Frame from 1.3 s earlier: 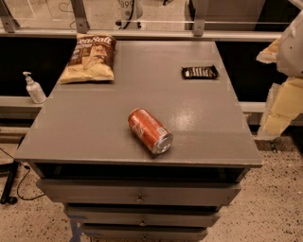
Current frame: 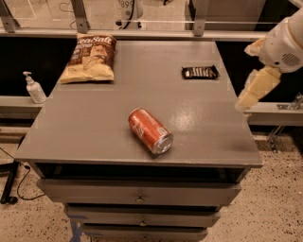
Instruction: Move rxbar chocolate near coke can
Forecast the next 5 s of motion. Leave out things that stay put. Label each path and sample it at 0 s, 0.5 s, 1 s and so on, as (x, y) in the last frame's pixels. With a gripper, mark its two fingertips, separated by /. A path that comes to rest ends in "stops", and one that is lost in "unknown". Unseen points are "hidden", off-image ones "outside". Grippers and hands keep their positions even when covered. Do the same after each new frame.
black rxbar chocolate bar: (200, 72) (200, 72) (200, 72) (200, 72) (200, 73) (199, 73) (197, 74) (192, 65) (188, 63) (183, 66) (174, 74)
robot gripper with yellow fingers: (239, 108)/(246, 50) (221, 98)/(233, 54) (210, 89)/(226, 56) (204, 82)/(221, 57) (203, 77)/(215, 61) (204, 73)/(207, 66) (204, 68)/(204, 64) (200, 58)/(199, 55) (196, 56)/(196, 52) (191, 59)/(190, 56) (182, 68)/(182, 64)

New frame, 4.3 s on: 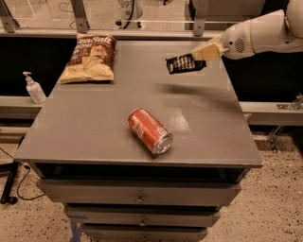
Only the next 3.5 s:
black rxbar chocolate bar: (186, 63) (177, 71) (168, 79) (171, 93) (172, 105) (172, 108) (172, 111) (172, 112)
robot gripper with yellow fingers: (194, 57)/(193, 53) (185, 65)/(184, 61) (176, 73)/(176, 69) (179, 87)/(178, 83) (180, 98)/(178, 94) (181, 103)/(184, 91) (182, 109)/(189, 89) (183, 112)/(193, 87)

